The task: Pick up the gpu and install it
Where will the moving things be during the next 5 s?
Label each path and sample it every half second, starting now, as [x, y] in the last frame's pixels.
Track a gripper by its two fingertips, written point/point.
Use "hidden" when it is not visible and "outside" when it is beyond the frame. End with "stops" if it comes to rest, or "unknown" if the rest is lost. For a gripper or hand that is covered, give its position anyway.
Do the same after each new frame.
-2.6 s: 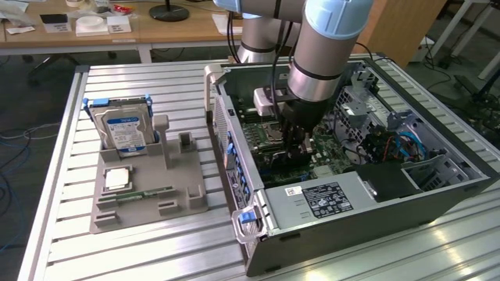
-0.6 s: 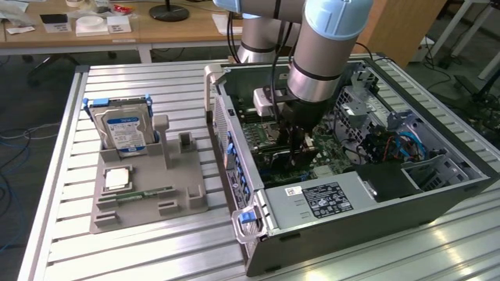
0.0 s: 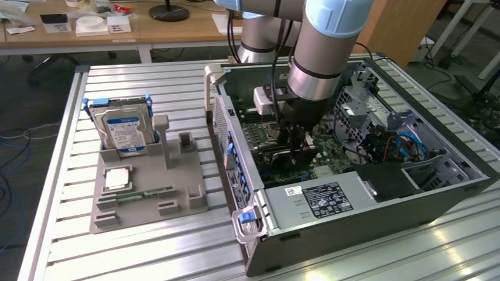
gripper: [282, 144]/[291, 165] [282, 142]/[291, 164] [283, 139]/[292, 162] [284, 136]/[294, 158] [285, 132]/[295, 154] [286, 127]/[297, 149] [288, 122]/[298, 145] [289, 118]/[300, 141] stops

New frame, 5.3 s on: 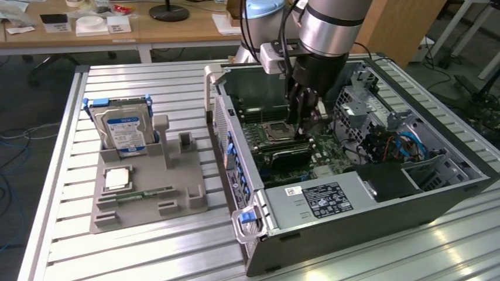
gripper: [290, 121]/[298, 139] [291, 125]/[296, 136] [293, 130]/[294, 132] [293, 131]/[294, 131] [293, 131]/[294, 131] [293, 132]/[293, 132] stops

